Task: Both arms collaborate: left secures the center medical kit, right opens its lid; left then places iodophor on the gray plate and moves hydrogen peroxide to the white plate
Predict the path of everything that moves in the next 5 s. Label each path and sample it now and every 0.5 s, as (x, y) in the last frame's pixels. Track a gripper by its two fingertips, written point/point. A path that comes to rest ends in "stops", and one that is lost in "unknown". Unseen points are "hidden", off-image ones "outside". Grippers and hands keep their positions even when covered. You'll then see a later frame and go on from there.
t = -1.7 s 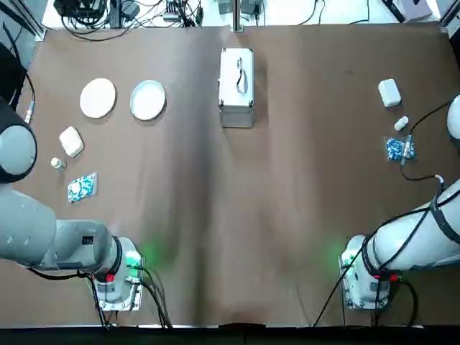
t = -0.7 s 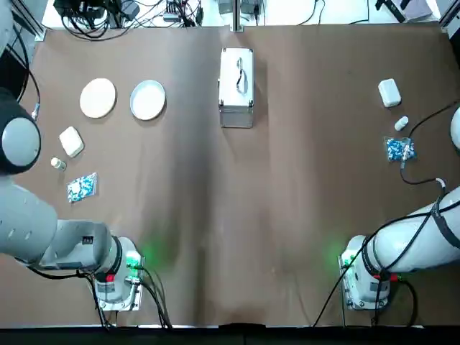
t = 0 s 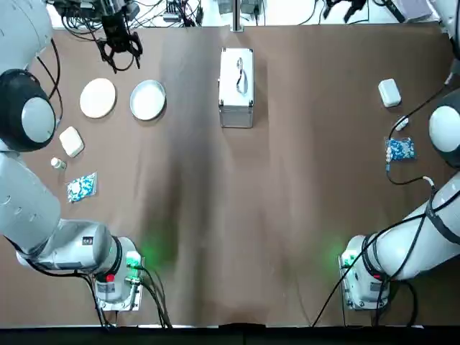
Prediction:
left gripper: (116, 73)/(139, 68) (140, 79)/(157, 69) (163, 86)/(174, 69) (186, 91)/(191, 70) (203, 93)/(204, 74) (209, 96)/(211, 78) (214, 100)/(216, 82) (216, 98)/(217, 85) (217, 95)/(218, 87) stops
right gripper: (324, 19)/(345, 22) (294, 35)/(310, 39) (264, 51)/(276, 57) (239, 63)/(248, 70) (239, 63)/(247, 70) (239, 62)/(247, 70) (239, 61)/(247, 69) (239, 60)/(248, 67) stops

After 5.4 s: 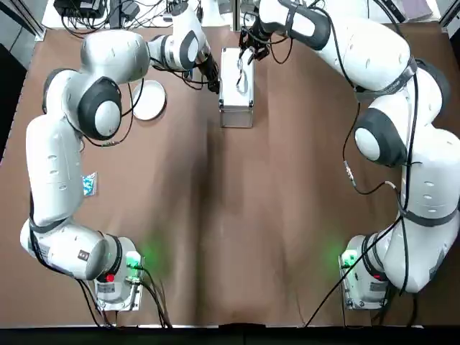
silver medical kit lid: (236, 79) (236, 79) (236, 79) (236, 79) (236, 79) (236, 79) (236, 79) (236, 78) (237, 78) (238, 75) (243, 70)
right gripper: (239, 58)/(248, 65) (238, 63)/(247, 69) (238, 68)/(246, 74) (236, 73)/(243, 78) (235, 77)/(240, 81) (236, 79)/(238, 82) (236, 77)/(238, 80) (236, 75)/(238, 77) (237, 75)/(239, 77) (242, 73)/(245, 75) (251, 70)/(253, 72)

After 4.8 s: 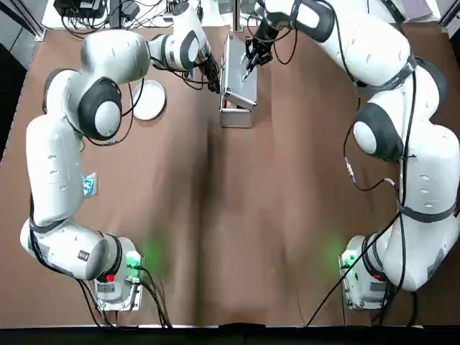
silver medical kit lid: (240, 72) (247, 67) (256, 65) (263, 65) stops
left gripper: (218, 93)/(218, 89) (218, 93)/(218, 89) (218, 93)/(218, 89) (218, 93)/(218, 89) (218, 93)/(218, 89) (218, 94)/(218, 88) (216, 97)/(217, 84) (210, 93)/(212, 74) (216, 91)/(218, 71) (224, 93)/(225, 73) (233, 98)/(233, 78)
right gripper: (247, 71)/(249, 73) (257, 68)/(259, 70) (267, 69)/(269, 72) (273, 73)/(275, 75) (274, 72)/(278, 76) (274, 62)/(287, 72) (278, 55)/(294, 68) (291, 38)/(307, 53) (326, 18)/(346, 27) (345, 7)/(367, 13) outside

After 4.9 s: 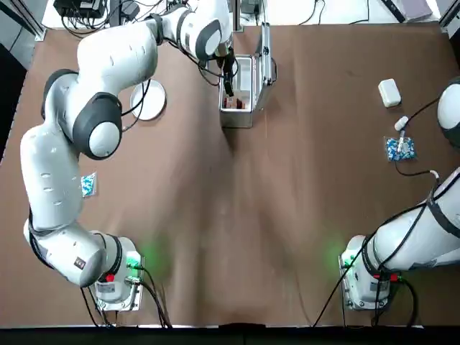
brown iodophor bottle with orange cap: (234, 103) (234, 103) (234, 103) (234, 103) (234, 103) (234, 103) (234, 103) (235, 103) (235, 97) (228, 71) (211, 43)
left gripper: (231, 96)/(231, 76) (236, 102)/(236, 83) (240, 108)/(240, 89) (240, 108)/(240, 90) (241, 109)/(241, 92) (241, 111)/(241, 97) (241, 110)/(241, 101) (241, 109)/(241, 101) (241, 102)/(241, 94) (234, 75)/(234, 67) (219, 47)/(217, 38)

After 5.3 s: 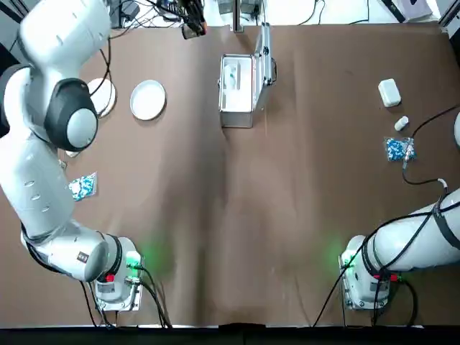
brown iodophor bottle with orange cap: (194, 30) (168, 30) (153, 29) (143, 35) (139, 45) (139, 60) (140, 75) (143, 88) (146, 94) (146, 97) (144, 100)
left gripper: (202, 34)/(199, 25) (174, 34)/(171, 24) (157, 34)/(158, 24) (144, 37)/(148, 29) (138, 45)/(143, 37) (137, 60)/(143, 52) (137, 77)/(143, 68) (139, 90)/(145, 81) (142, 95)/(147, 87) (142, 98)/(148, 89) (139, 101)/(146, 85)

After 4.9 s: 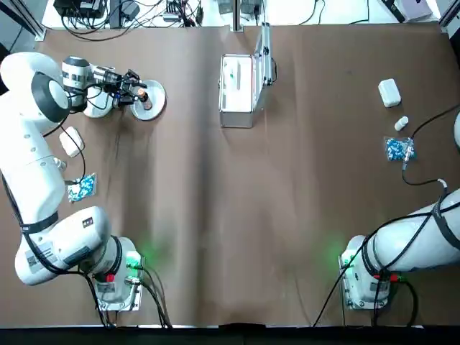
left gripper: (139, 101)/(147, 86) (136, 98)/(143, 75) (136, 85)/(146, 63) (144, 71)/(157, 50) (158, 62)/(174, 42) (175, 61)/(193, 44) (193, 61)/(213, 47) (210, 66)/(230, 54) (220, 72)/(234, 65) (223, 77)/(234, 71) (224, 81)/(235, 77)

